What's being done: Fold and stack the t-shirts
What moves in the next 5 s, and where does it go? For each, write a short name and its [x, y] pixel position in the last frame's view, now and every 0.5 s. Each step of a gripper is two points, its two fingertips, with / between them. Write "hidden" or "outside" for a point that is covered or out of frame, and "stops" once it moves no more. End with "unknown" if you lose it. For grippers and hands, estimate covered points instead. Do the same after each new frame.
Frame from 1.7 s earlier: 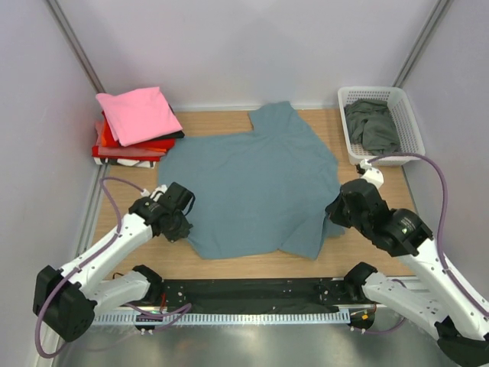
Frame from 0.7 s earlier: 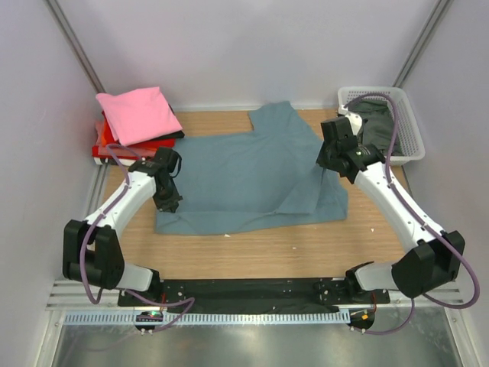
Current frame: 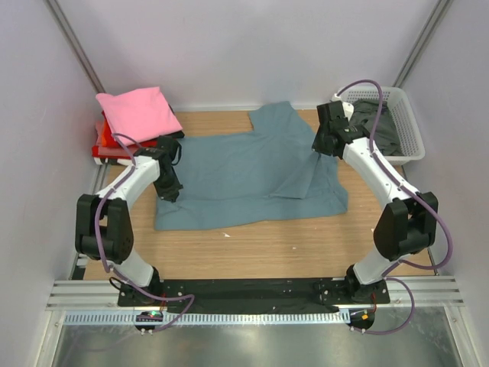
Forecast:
robot's left gripper: [173, 201]/[173, 201] [173, 193]/[173, 193] [158, 193]/[175, 187] [147, 210]/[166, 202] [155, 212]/[173, 204] [156, 212]/[173, 204] [156, 212]/[173, 204] [156, 211]/[172, 203] [155, 211]/[172, 203] stops
robot's right gripper: [321, 148]/[321, 148] [323, 144]/[324, 144] [307, 140]/[327, 147] [300, 168]/[316, 176] [294, 183]/[305, 189] [294, 186]/[304, 191] [293, 178]/[294, 178] [270, 162]/[277, 164] [269, 113]/[281, 117] [283, 108]/[297, 114] [286, 102]/[297, 108]

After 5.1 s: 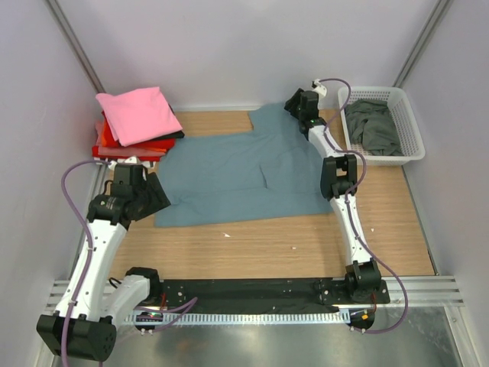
blue-grey t-shirt: [251, 170] [251, 170] [251, 169] [251, 172] [250, 179] [249, 185] [254, 186] stops
robot's left gripper: [152, 210]/[168, 201] [151, 210]/[168, 201] [150, 210]/[167, 201] [150, 209]/[166, 201] [149, 209]/[166, 200] [151, 209]/[167, 201] [159, 194]/[174, 185] [184, 142]/[196, 135] [187, 138]/[199, 133] [189, 142]/[200, 138] [195, 138]/[196, 138]
robot's right gripper: [285, 103]/[294, 108] [279, 109]/[281, 110] [283, 110]/[283, 110] [272, 108]/[272, 108] [286, 148]/[286, 147] [305, 169]/[305, 169] [322, 172]/[323, 172] [336, 173]/[336, 173] [331, 174]/[331, 174] stops

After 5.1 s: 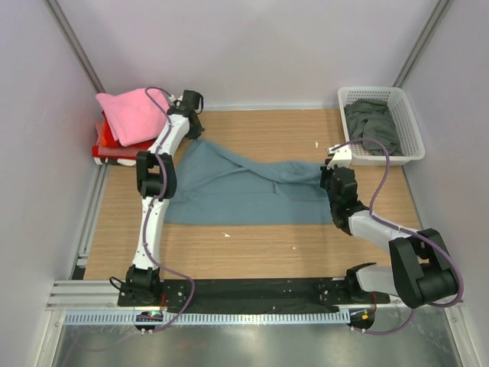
blue-grey t-shirt: [256, 186] [257, 183] [259, 182] [260, 181] [260, 185] [260, 192] [260, 193] [254, 190] [246, 188] stops
robot's left gripper: [195, 138]/[196, 138] [187, 126]/[187, 126] [173, 131]/[174, 131] [166, 140]/[166, 140] [164, 157]/[164, 157] [150, 187]/[168, 182] [173, 179]/[188, 175] [187, 198]/[200, 195] [212, 225]/[224, 223] [259, 234]/[274, 233] [217, 230]/[234, 229]
robot's right gripper: [327, 166]/[328, 166] [317, 132]/[317, 132] [320, 117]/[321, 117] [320, 123]/[321, 123] [327, 133]/[327, 132] [331, 156]/[358, 160] [315, 160]/[336, 170] [295, 174]/[314, 186] [263, 128]/[281, 139] [237, 114]/[249, 123] [282, 87]/[301, 99]

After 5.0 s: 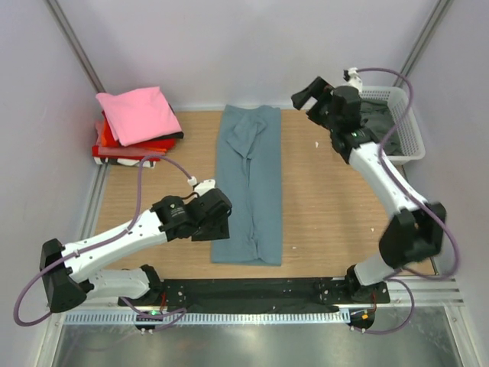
blue-grey t-shirt: [248, 186] [248, 186] [248, 186] [248, 186] [248, 186] [248, 186] [249, 183] [249, 166] [250, 160] [250, 158] [248, 154]
robot's left gripper: [209, 235]/[227, 233] [201, 256]/[215, 253] [206, 257]/[219, 254] [202, 259]/[215, 255] [213, 256]/[217, 254] [215, 257]/[215, 257] [221, 241]/[221, 241] [218, 207]/[219, 207] [219, 178]/[220, 178] [222, 167]/[222, 167] [222, 156]/[222, 156]
robot's right gripper: [292, 98]/[312, 111] [285, 235]/[306, 242] [280, 266]/[296, 269] [270, 257]/[283, 261] [275, 258]/[279, 259] [281, 260]/[281, 260] [275, 240]/[276, 240] [277, 201]/[278, 201] [280, 177]/[281, 177] [280, 167]/[280, 167] [276, 158]/[277, 158]

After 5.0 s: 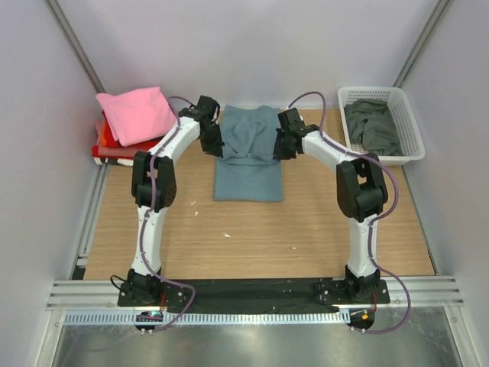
blue-grey t-shirt: [248, 154] [248, 154] [248, 154] [247, 158] [244, 177] stops
robot's left gripper: [222, 156]/[222, 156] [207, 143]/[218, 139] [217, 174]/[226, 171] [223, 200]/[231, 197] [216, 233]/[225, 231] [176, 197]/[192, 198] [144, 207]/[172, 204] [145, 207]/[173, 203] [173, 212]/[199, 209] [198, 227]/[219, 221] [203, 230]/[219, 225]
robot's right gripper: [276, 158]/[277, 158] [274, 142]/[290, 146] [272, 174]/[275, 175] [275, 200]/[277, 201] [280, 220]/[289, 221] [249, 193]/[259, 193] [242, 196]/[252, 194] [236, 169]/[247, 166] [274, 172]/[299, 173] [280, 219]/[297, 223] [278, 224]/[286, 226]

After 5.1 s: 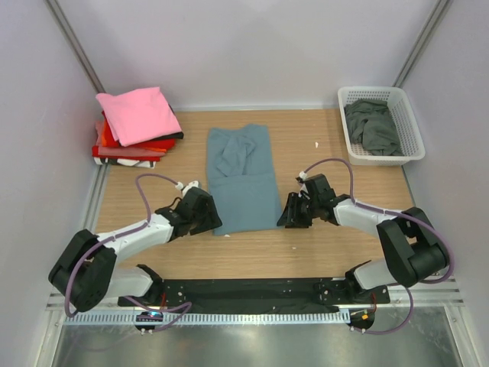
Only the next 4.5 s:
blue-grey t-shirt: [244, 180] [244, 180] [243, 181] [242, 184] [241, 188] [241, 182] [239, 172] [241, 163] stops
robot's left gripper: [205, 227]/[220, 222] [207, 230]/[217, 226] [211, 230]/[219, 227] [215, 233]/[216, 233] [215, 241]/[215, 241] [210, 209]/[210, 209] [205, 181]/[205, 181] [200, 130]/[217, 120] [194, 160]/[211, 150] [198, 170]/[213, 161]
robot's right gripper: [278, 224]/[285, 226] [278, 224]/[285, 226] [278, 224]/[284, 226] [282, 226]/[282, 226] [285, 225]/[285, 225] [282, 199]/[282, 199] [274, 168]/[274, 168] [260, 103]/[279, 111] [274, 134]/[295, 141] [274, 184]/[293, 191]

